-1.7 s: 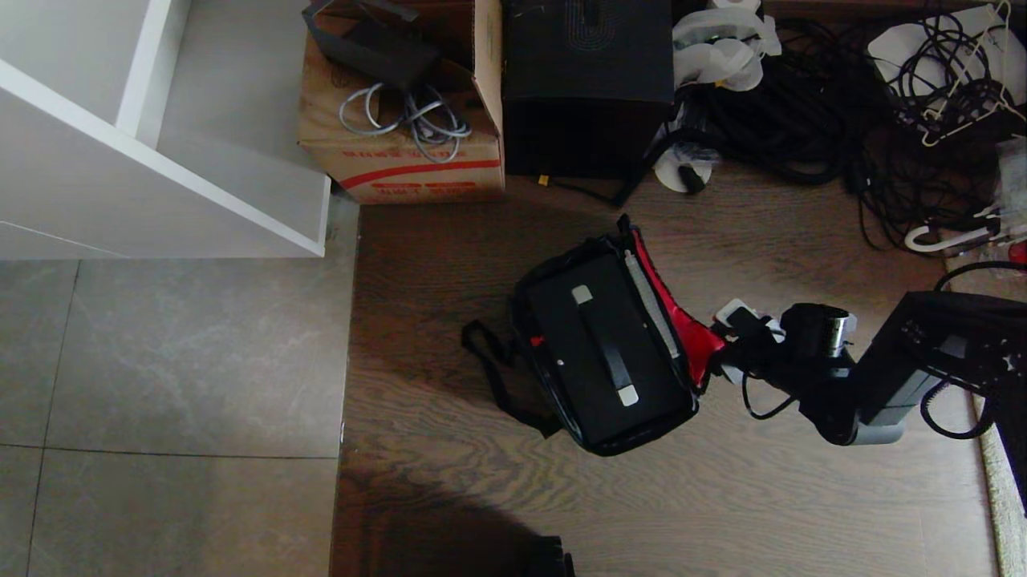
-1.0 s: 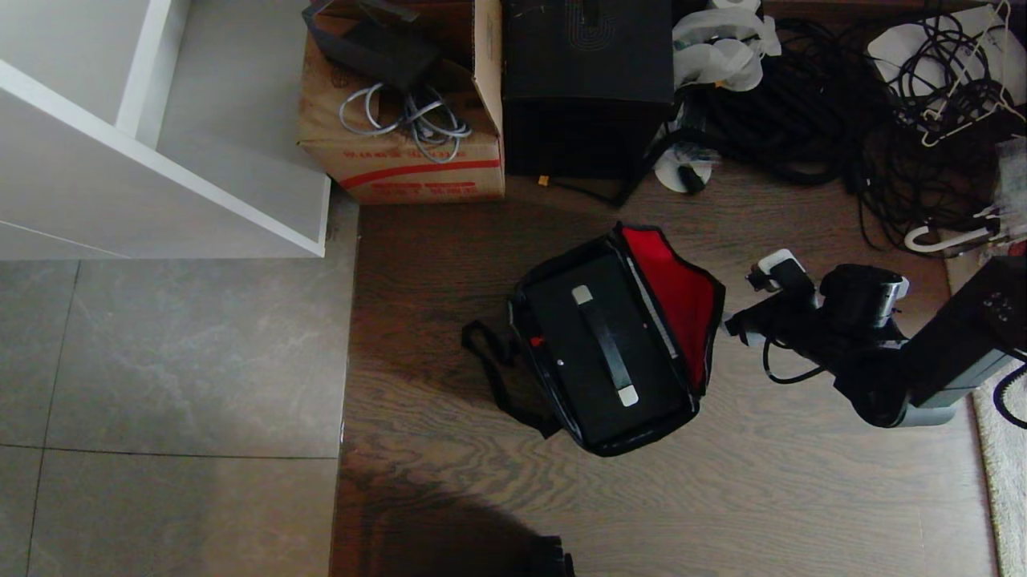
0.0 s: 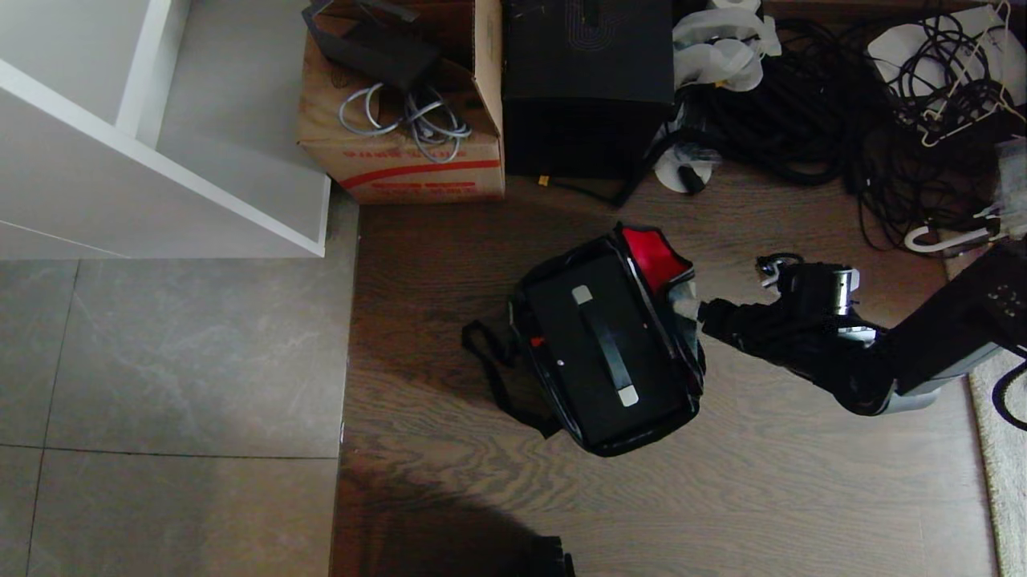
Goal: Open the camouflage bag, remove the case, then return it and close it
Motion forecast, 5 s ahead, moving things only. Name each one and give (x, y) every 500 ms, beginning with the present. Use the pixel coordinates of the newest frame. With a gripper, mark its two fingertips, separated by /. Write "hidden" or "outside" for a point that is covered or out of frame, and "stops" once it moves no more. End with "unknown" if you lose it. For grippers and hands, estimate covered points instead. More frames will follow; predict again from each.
robot's right gripper: (674, 299)/(718, 316) (676, 279)/(714, 306) (674, 275)/(707, 310) (677, 277)/(710, 315) (689, 298)/(708, 313) (711, 310)/(713, 310) (681, 351)/(683, 351) (658, 407)/(680, 393) (624, 425)/(664, 410) (674, 313)/(699, 320) (656, 250)/(657, 250)

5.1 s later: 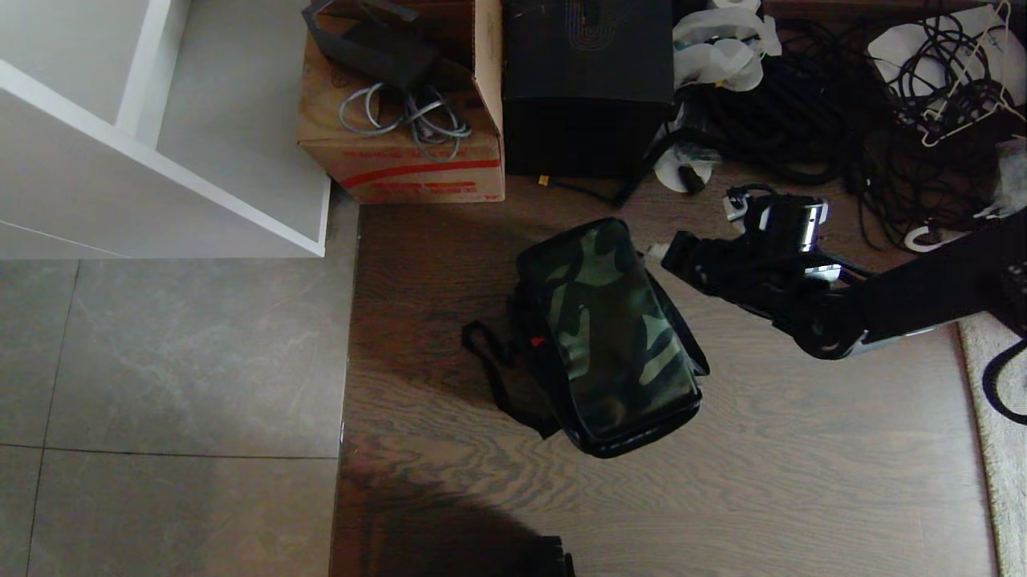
robot's right gripper: (653, 244)/(654, 245) (631, 258)/(632, 258) (621, 276)/(622, 277) (634, 286)/(634, 287) (662, 296)/(663, 297) (656, 340)/(657, 340) (628, 361)/(629, 361) (645, 325)/(646, 325) (665, 321)/(666, 322) (655, 341)/(656, 342) (632, 358)/(633, 359)

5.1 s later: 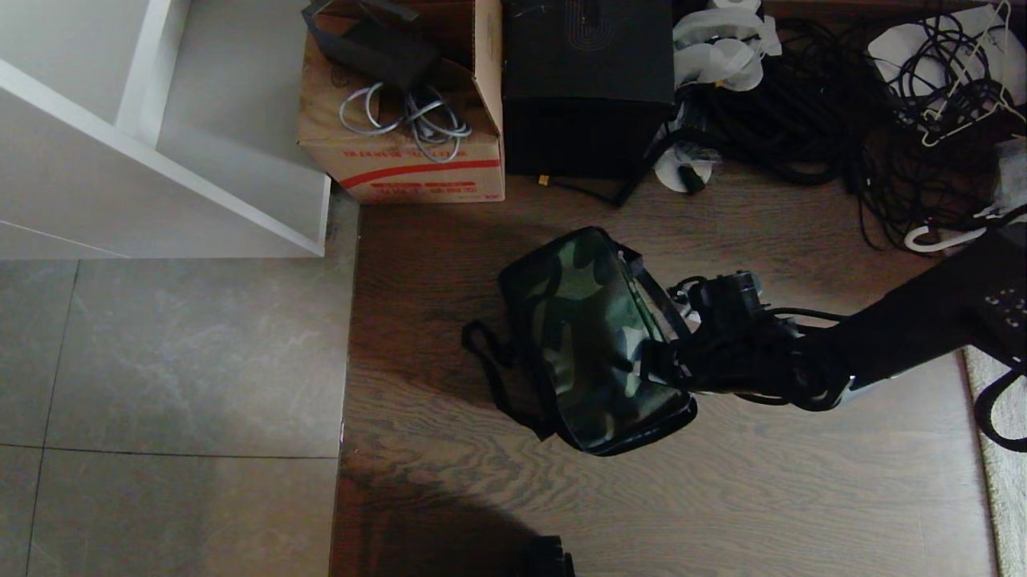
robot's right gripper: (633, 360)/(634, 360) (671, 350)/(672, 351) (788, 383)/(789, 383) (878, 419)/(880, 419) (942, 476)/(944, 476) (968, 500)/(970, 500) (1012, 570)/(1014, 570) outside outside stops

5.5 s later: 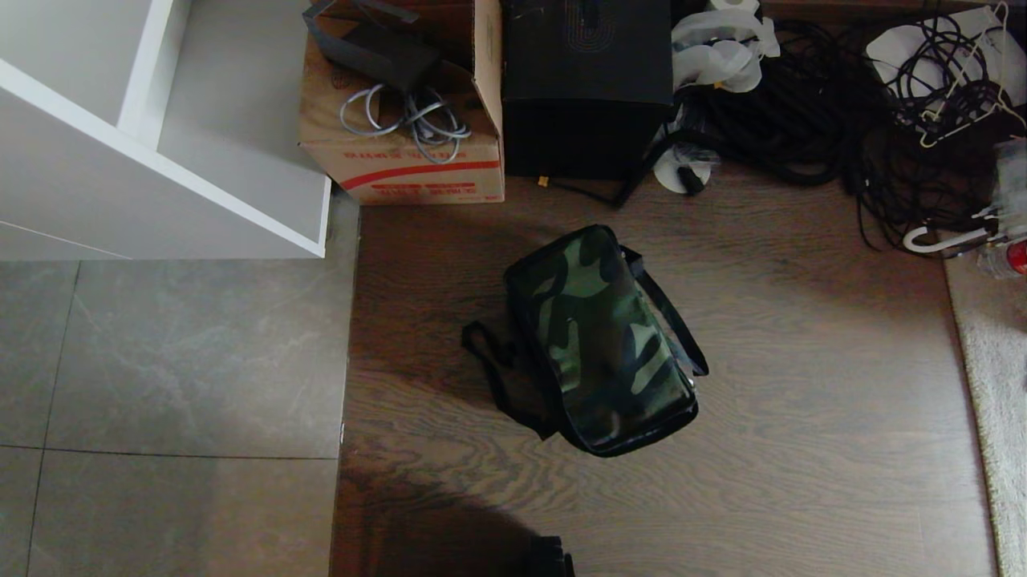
camouflage bag: (597, 341) (597, 342) (595, 349) (590, 367) (588, 387) (585, 407) (583, 429) (581, 452) (580, 474) (580, 496) (581, 515)

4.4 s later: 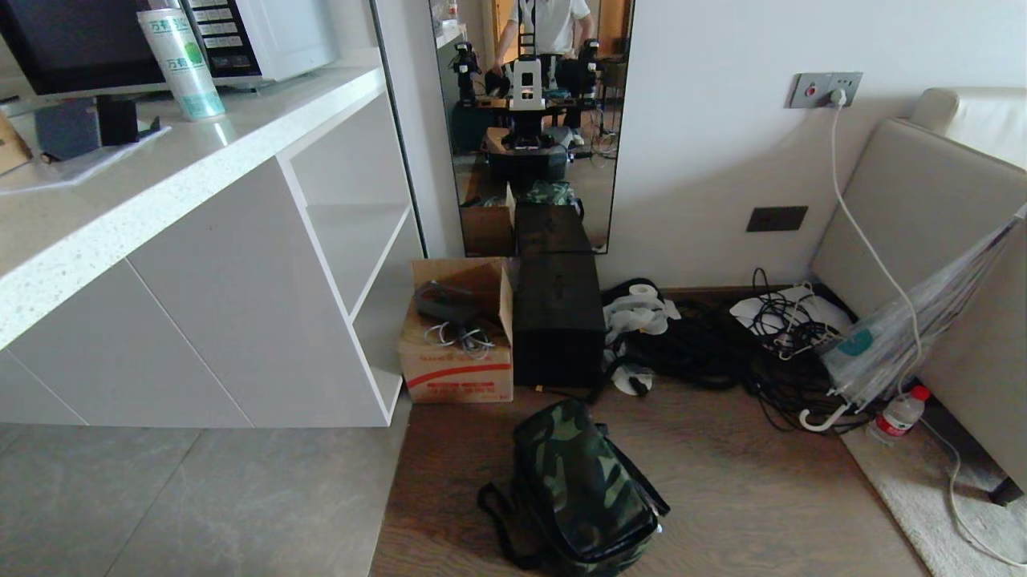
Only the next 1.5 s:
camouflage bag: (579, 492) (581, 512) (581, 527) (581, 529)

